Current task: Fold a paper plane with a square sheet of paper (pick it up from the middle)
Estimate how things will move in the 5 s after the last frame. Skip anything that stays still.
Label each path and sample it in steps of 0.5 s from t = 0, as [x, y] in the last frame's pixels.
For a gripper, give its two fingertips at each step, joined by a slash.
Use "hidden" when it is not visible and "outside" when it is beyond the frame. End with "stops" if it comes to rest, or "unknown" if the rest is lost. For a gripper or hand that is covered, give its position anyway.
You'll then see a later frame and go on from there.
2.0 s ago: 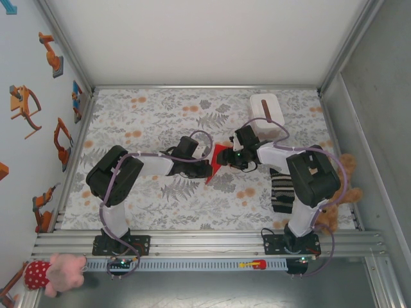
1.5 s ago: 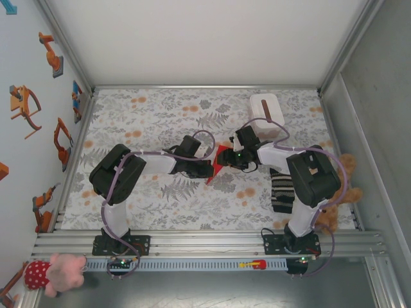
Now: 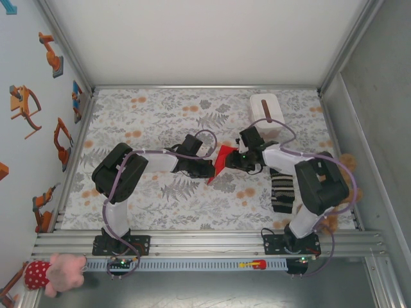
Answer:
robot's left gripper: [215, 176]/[216, 176] [215, 176]/[216, 176] [215, 176]/[215, 176] [215, 176]/[216, 176] [215, 176]/[216, 176] [209, 170]/[212, 170] [217, 174]/[218, 174] [215, 175]/[216, 175] [214, 175]/[215, 175] [214, 176]/[214, 176] [207, 183]/[207, 183]
robot's right gripper: [227, 165]/[234, 166] [220, 164]/[222, 165] stops

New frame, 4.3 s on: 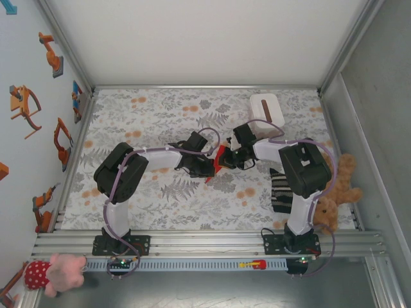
robot's left gripper: [214, 176]/[214, 176] [210, 180]/[211, 180] [202, 181]/[202, 181] [211, 175]/[211, 175] [212, 176]/[212, 176] [212, 176]/[212, 176] [218, 169]/[218, 168] [216, 170]/[216, 170] [216, 170]/[217, 170] [216, 170]/[217, 170] [199, 155]/[210, 152]
robot's right gripper: [219, 165]/[220, 165] [219, 165]/[220, 165] [218, 165]/[219, 166] [217, 168]/[218, 168] [220, 166]/[221, 166] [226, 161]/[226, 161] [225, 161]/[225, 162] [228, 160]/[228, 160] [235, 155]/[235, 155] [246, 150]/[246, 151] [233, 155]/[239, 158]

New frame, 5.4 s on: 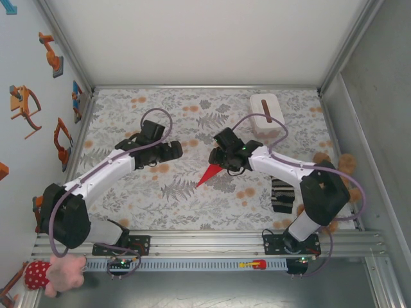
red paper plane: [214, 169] [214, 169] [214, 169] [201, 161] [189, 153] [178, 158] [187, 165] [189, 164] stops
robot's left gripper: [157, 155]/[178, 151] [140, 156]/[162, 153] [140, 158]/[162, 155] [141, 159]/[164, 156] [135, 164]/[156, 156] [134, 165]/[152, 154] [153, 171]/[166, 162] [174, 163]/[180, 160] [181, 160]/[181, 160] [177, 160]/[177, 160] [177, 162]/[177, 162]
robot's right gripper: [214, 159]/[226, 163] [215, 159]/[226, 164] [217, 165]/[226, 169] [218, 168]/[220, 169] [208, 153]/[208, 153] [187, 156]/[187, 156] [197, 163]/[197, 163] [197, 163]/[197, 163] [199, 164]/[199, 164] [204, 161]/[204, 161] [205, 163]/[208, 164]

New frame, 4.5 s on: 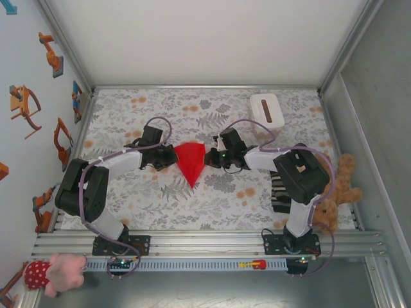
red paper plane: [191, 161] [190, 162] [189, 163] [189, 164] [189, 165] [189, 165] [190, 165] [194, 164] [202, 164] stops
robot's left gripper: [177, 160]/[177, 160] [177, 162]/[177, 162] [177, 163]/[178, 163] [178, 163]/[179, 163] [179, 163]/[179, 163] [179, 163]/[179, 163] [178, 163]/[179, 163] [171, 163]/[178, 159] [150, 163]/[166, 154] [144, 165]/[163, 155] [144, 167]/[162, 156]
robot's right gripper: [204, 161]/[204, 161] [205, 163]/[208, 164] [196, 165]/[204, 165] [188, 172]/[195, 172] [186, 172]/[194, 172] [183, 173]/[193, 172] [186, 173]/[194, 172] [194, 173]/[197, 172] [204, 170]/[206, 170] stops

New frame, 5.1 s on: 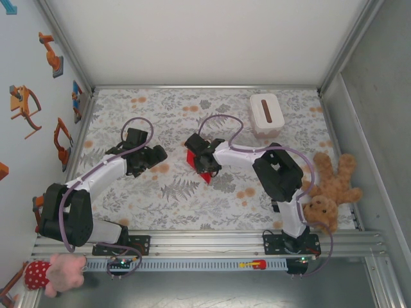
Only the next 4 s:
red paper plane: [199, 163] [205, 143] [209, 131] stops
robot's left gripper: [144, 167]/[162, 157] [144, 168]/[162, 157] [144, 165]/[162, 155] [124, 144]/[144, 133] [100, 154]/[122, 145] [109, 150]/[131, 146] [114, 147]/[135, 145] [115, 143]/[137, 142] [115, 143]/[136, 142]
robot's right gripper: [202, 168]/[209, 167] [210, 143]/[217, 142] [209, 140]/[216, 139] [220, 112]/[236, 111] [283, 136]/[306, 142] [293, 147]/[315, 155] [283, 145]/[303, 150] stops

